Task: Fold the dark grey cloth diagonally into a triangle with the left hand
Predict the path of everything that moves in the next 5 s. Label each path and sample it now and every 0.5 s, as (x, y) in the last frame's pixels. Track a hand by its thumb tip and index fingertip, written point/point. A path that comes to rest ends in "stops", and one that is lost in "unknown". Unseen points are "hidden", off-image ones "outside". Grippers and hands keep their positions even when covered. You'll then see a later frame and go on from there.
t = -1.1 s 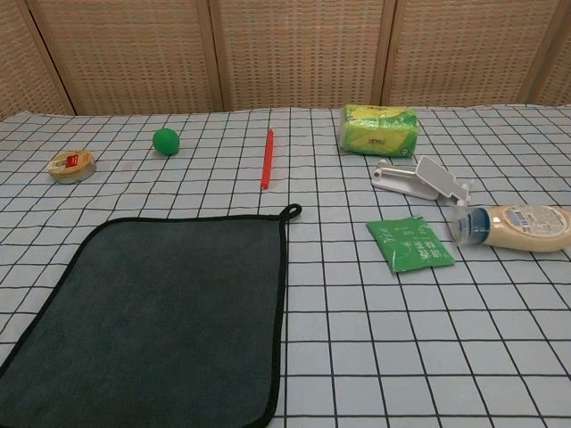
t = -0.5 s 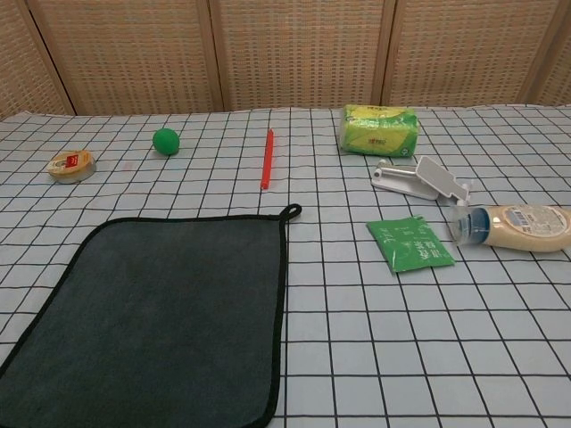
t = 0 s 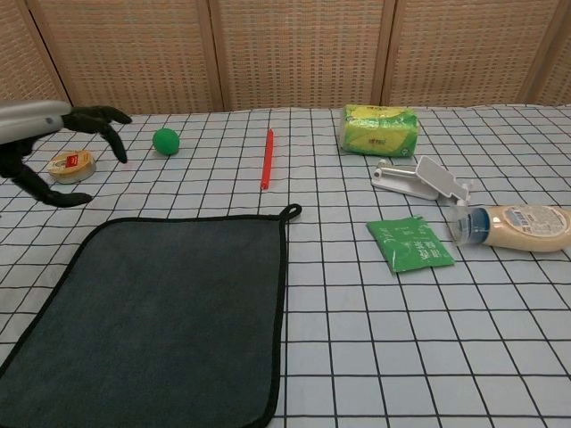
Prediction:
dark grey cloth with yellow underside: (155, 325) (155, 325) (155, 325) (155, 325) (155, 325) (154, 324) (150, 327) (136, 342) (126, 346) (117, 348) (109, 349)
left robot hand: (91, 198)/(124, 161) (208, 206)/(227, 187) (255, 222)/(271, 207) (269, 231)/(280, 219) (268, 228)/(275, 220) (262, 218)/(269, 215) (206, 222)/(215, 217) (128, 286)/(138, 279) (71, 328)/(83, 319) (32, 359)/(45, 349) (7, 378)/(16, 366)

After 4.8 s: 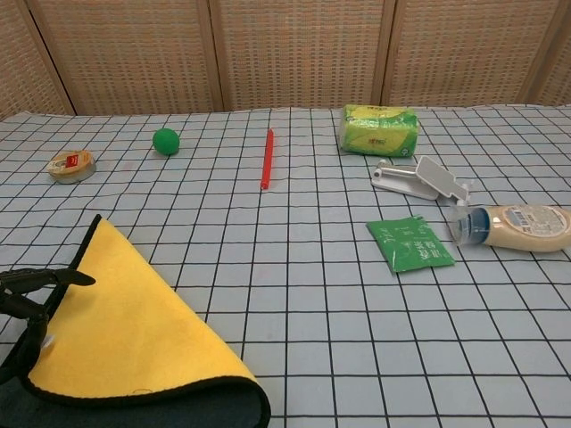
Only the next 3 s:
dark grey cloth with yellow underside: (112, 349) (103, 349) (97, 350) stops
left robot hand: (12, 372)/(25, 361) (0, 386)/(2, 373) (0, 392)/(0, 378) (0, 394)/(0, 380) (0, 394)/(29, 353) outside outside

